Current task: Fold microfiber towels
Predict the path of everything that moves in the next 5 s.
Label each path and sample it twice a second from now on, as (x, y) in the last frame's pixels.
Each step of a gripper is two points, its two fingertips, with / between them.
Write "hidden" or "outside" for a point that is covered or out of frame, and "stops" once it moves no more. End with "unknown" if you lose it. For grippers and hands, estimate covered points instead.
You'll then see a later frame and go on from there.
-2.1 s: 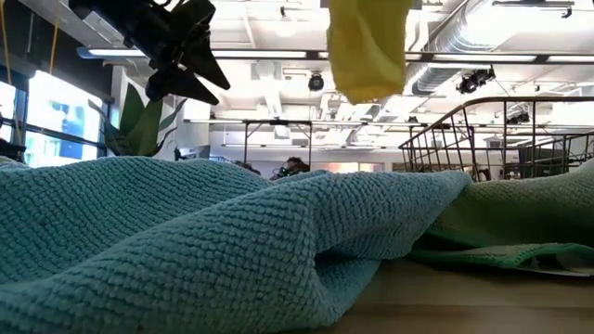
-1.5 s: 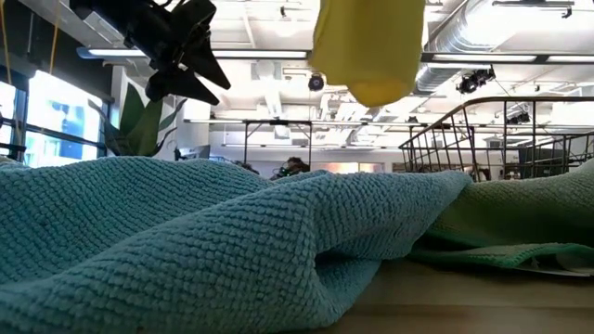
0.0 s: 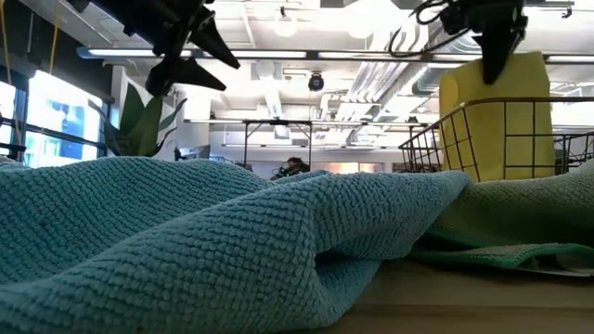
yellow microfiber towel: (497, 125) (474, 128) (503, 142) (531, 156) (544, 168) (549, 173) stops
robot's left gripper: (227, 87)/(239, 68) (229, 85)/(241, 65) (228, 85)/(241, 65) (228, 85)/(241, 66) (228, 85)/(241, 65) (204, 49)/(211, 10) (11, 124)/outside (67, 207)/(40, 219) (242, 187)/(244, 193) (281, 146)/(290, 143) (240, 184)/(246, 178)
robot's right gripper: (488, 85)/(488, 85) (472, 86)/(472, 86) (520, 130)/(520, 130) (541, 135)/(539, 138) (549, 88)/(544, 103) (433, 16)/(437, 41) (407, 13)/(414, 36) (393, 9)/(405, 33) (388, 16)/(402, 36) (371, 71)/(383, 77) (354, 127)/(350, 133)

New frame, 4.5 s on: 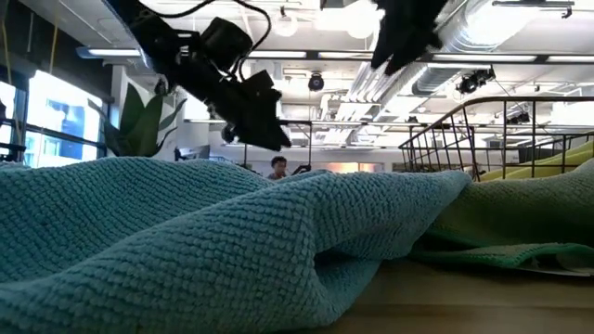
robot's left gripper: (281, 146)/(290, 143) (240, 184)/(246, 178) (217, 174)/(223, 164) (197, 162)/(207, 145) (192, 160)/(201, 143) (178, 160)/(176, 143) (153, 180)/(153, 171) (171, 216)/(153, 229) (193, 208)/(180, 224) (162, 234)/(159, 235) (179, 234)/(166, 245)
robot's right gripper: (371, 71)/(383, 77) (354, 127)/(350, 133) (345, 177)/(333, 177) (345, 215)/(332, 209) (345, 230)/(332, 224) (342, 229)/(341, 229) (346, 224)/(346, 224) (344, 223)/(344, 223) stops

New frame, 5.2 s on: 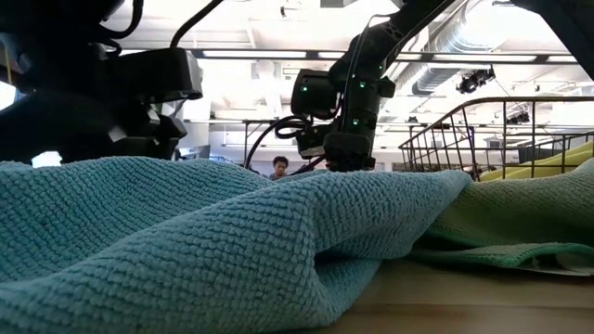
pale green microfiber towel: hidden hidden hidden hidden hidden (245, 133) (263, 124) (281, 115) (278, 111) (273, 114) (277, 118)
robot's left gripper: (183, 237)/(171, 252) (174, 248)/(173, 256) (164, 251)/(164, 253) (143, 203)/(143, 203) (164, 109)/(164, 109) (213, 23)/(213, 23) (229, 2)/(229, 2) outside outside (230, 4)/(230, 4) (229, 19)/(229, 19)
robot's right gripper: (339, 221)/(339, 221) (339, 221)/(339, 221) (339, 221)/(339, 221) (327, 192)/(327, 192) (307, 127)/(307, 127) (317, 66)/(317, 66) (346, 40)/(346, 40) (342, 22)/(342, 22) (336, 23)/(336, 23) (333, 22)/(333, 22) (327, 24)/(327, 24)

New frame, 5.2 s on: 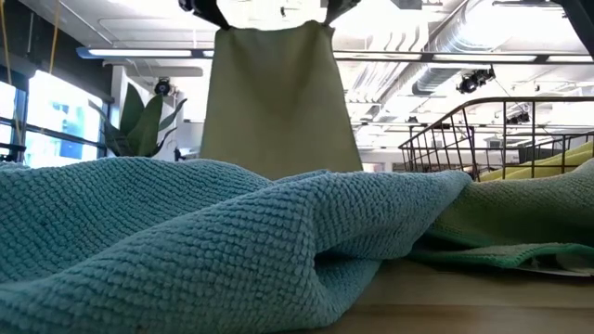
pale green microfiber towel: (278, 121) (269, 137) (260, 153) (251, 169) (251, 178) (251, 178) (260, 186) hidden hidden hidden hidden
robot's left gripper: (228, 22)/(228, 22) (214, 50)/(214, 50) (202, 36)/(202, 36) (174, 97)/(174, 97) (173, 130)/(173, 130) (179, 149)/(179, 149) (183, 159)/(183, 159) (191, 162)/(192, 162) (184, 178)/(184, 179) (185, 178)/(186, 179) (192, 143)/(197, 147)
robot's right gripper: (324, 25)/(324, 25) (338, 91)/(338, 91) (351, 129)/(351, 129) (362, 134)/(362, 134) (353, 137)/(353, 137) (319, 150)/(319, 150) (316, 175)/(316, 175) (318, 178)/(318, 178) (322, 188)/(322, 188) (319, 188)/(322, 187) (322, 184)/(329, 186)

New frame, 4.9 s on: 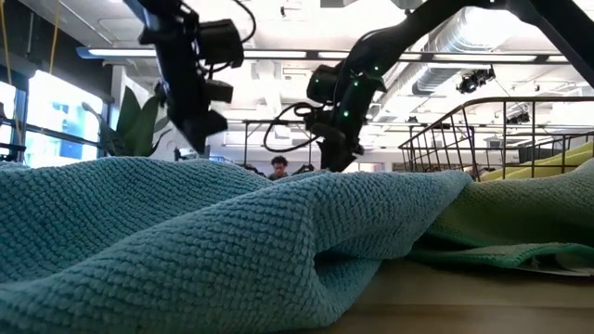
robot's left gripper: (195, 145)/(200, 150) (180, 166)/(184, 169) (174, 152)/(178, 155) (182, 125)/(190, 123) (189, 115)/(200, 108) (112, 141)/(127, 141) (136, 199)/(148, 195) (142, 199)/(155, 196) (149, 208)/(172, 202) (160, 212)/(180, 206) (173, 210)/(174, 210)
robot's right gripper: (321, 181)/(327, 182) (335, 208)/(339, 210) (350, 218)/(352, 217) (336, 182)/(340, 184) (341, 182)/(345, 185) (343, 145)/(343, 149) (363, 127)/(362, 129) (348, 136)/(353, 141) (342, 137)/(349, 142) stops

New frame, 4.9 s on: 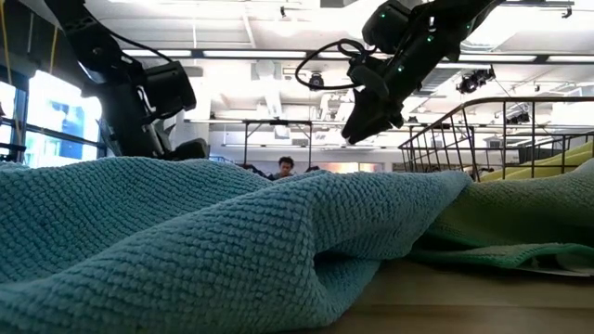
pale green microfiber towel: hidden hidden (125, 167) (185, 164) (234, 177) (251, 181) (262, 182) hidden hidden hidden hidden
robot's left gripper: (168, 211)/(171, 210) (187, 187)/(188, 187) (124, 150)/(124, 150) (207, 122)/(207, 122) (269, 160)/(270, 160) (278, 174)/(278, 174) (283, 169)/(296, 158) (277, 173)/(291, 163) (263, 168)/(273, 161) (235, 179)/(240, 179) (228, 192)/(235, 193)
robot's right gripper: (342, 137)/(349, 142) (351, 145)/(357, 149) (354, 147)/(360, 151) (355, 148)/(361, 152) (363, 153)/(368, 157) (364, 153)/(369, 157) (364, 153)/(369, 157) (350, 142)/(356, 149) (302, 107)/(308, 119) (269, 145)/(276, 155) (249, 169)/(257, 175)

